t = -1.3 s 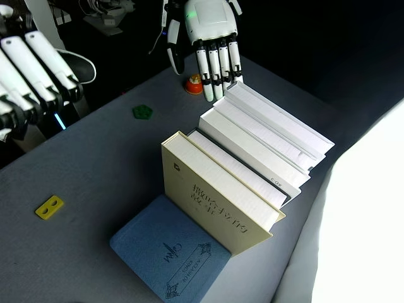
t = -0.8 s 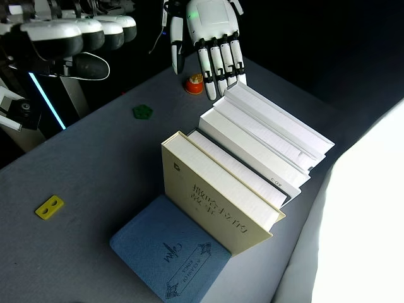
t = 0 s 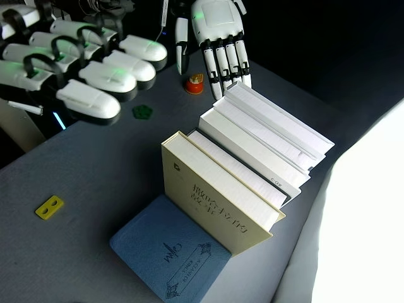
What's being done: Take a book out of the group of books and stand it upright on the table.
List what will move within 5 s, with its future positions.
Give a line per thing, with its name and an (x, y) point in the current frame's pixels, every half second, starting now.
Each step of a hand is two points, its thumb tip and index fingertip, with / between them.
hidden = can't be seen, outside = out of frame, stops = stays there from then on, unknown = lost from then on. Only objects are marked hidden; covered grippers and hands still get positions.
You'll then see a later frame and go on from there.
black hardcover book: (229, 183) (229, 183) (229, 183) (228, 182) (227, 182) (222, 177) (209, 166) (194, 157) (189, 165) (189, 173) (189, 175)
left white robot hand: (79, 85)/(163, 57) (113, 91)/(200, 77) (148, 97)/(237, 98) (153, 102)/(235, 110) (150, 107)/(224, 120) (141, 104)/(210, 118) (123, 90)/(191, 102) (110, 98)/(169, 109) (105, 119)/(154, 131) (97, 113)/(146, 125) (85, 103)/(143, 110)
right white robot hand: (181, 74)/(218, 100) (183, 74)/(217, 99) (185, 75)/(216, 99) (188, 76)/(217, 99) (190, 76)/(219, 99) (193, 77)/(222, 98) (194, 78)/(223, 97) (198, 77)/(226, 96) (198, 76)/(226, 96) (195, 78)/(224, 97) (194, 78)/(223, 98)

